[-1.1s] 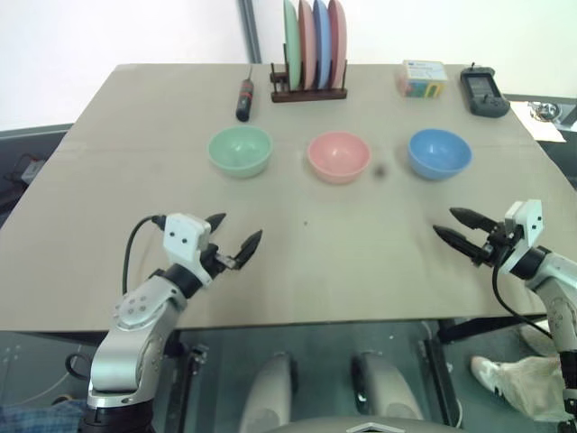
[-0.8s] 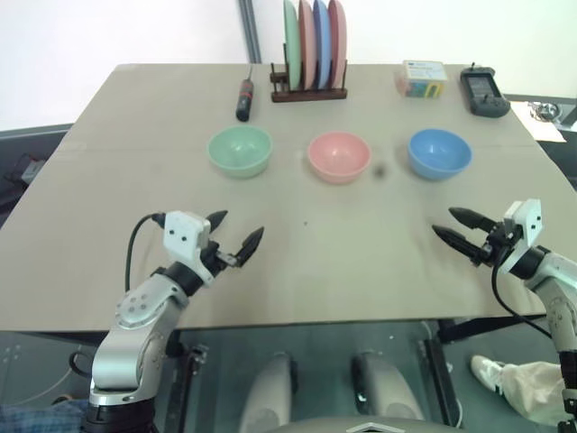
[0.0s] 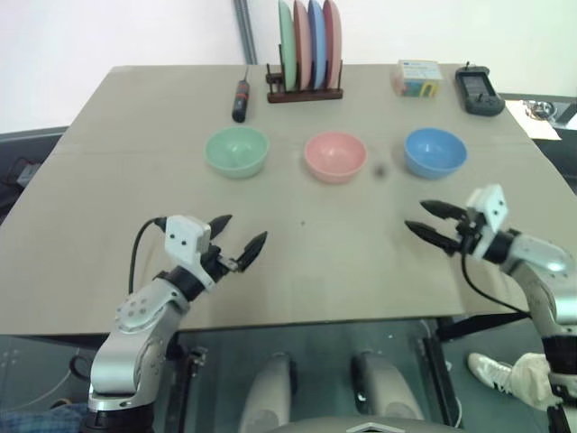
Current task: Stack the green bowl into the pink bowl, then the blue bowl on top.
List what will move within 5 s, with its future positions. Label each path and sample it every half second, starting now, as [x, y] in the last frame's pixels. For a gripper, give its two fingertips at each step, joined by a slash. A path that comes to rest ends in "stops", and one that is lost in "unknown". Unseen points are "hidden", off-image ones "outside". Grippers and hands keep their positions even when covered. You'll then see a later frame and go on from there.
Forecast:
pink bowl: [336, 157] [336, 157] [337, 156] [340, 152] [341, 173] [342, 205] [342, 205] [343, 205] [341, 206] [339, 207] [337, 207]
green bowl: [237, 152] [237, 152] [237, 152] [237, 152] [240, 151] [245, 150] [243, 149] [250, 145] [312, 159] [368, 179] [343, 197]
blue bowl: [435, 153] [437, 152] [436, 152] [438, 152] [441, 153] [445, 155] [445, 153] [448, 153] [445, 153] [442, 152] [440, 152]
left gripper: [233, 215]/[268, 231] [240, 223]/[273, 241] [228, 232]/[264, 247] [225, 232]/[262, 246] [228, 217]/[264, 234] [233, 193]/[266, 214] [247, 147]/[274, 166] [268, 157]/[279, 166] [318, 180]/[323, 189] [362, 193]/[366, 208] [349, 148]/[354, 177]
right gripper: [419, 202]/[404, 221] [364, 159]/[355, 184] [339, 166]/[332, 190] [338, 172]/[334, 186] [335, 177]/[332, 201] [328, 178]/[327, 221] [391, 152]/[371, 189] [427, 149]/[398, 185] [430, 149]/[401, 184] [433, 148]/[403, 182] [440, 149]/[410, 178]

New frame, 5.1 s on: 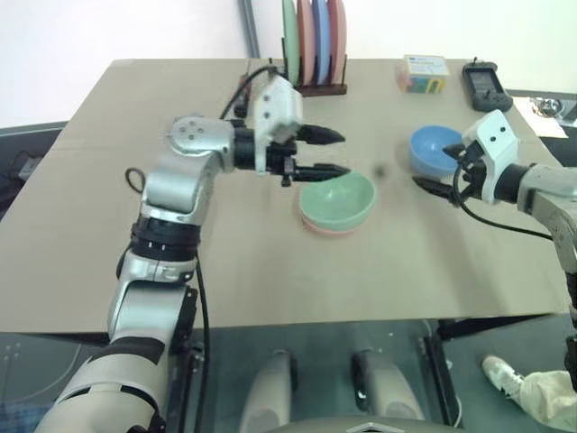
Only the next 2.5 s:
blue bowl: [440, 152] [443, 151] [409, 129] [368, 124] [341, 193] [340, 192]
left gripper: [346, 139]/[352, 170] [266, 178]/[279, 196] [247, 189]/[263, 205] [244, 192]/[260, 209] [244, 196]/[259, 213] [225, 211]/[243, 226]
right gripper: [442, 149]/[412, 178] [426, 157]/[402, 178] [395, 143]/[378, 162] [362, 134]/[353, 153] [352, 172]/[353, 199] [450, 214]/[444, 234]

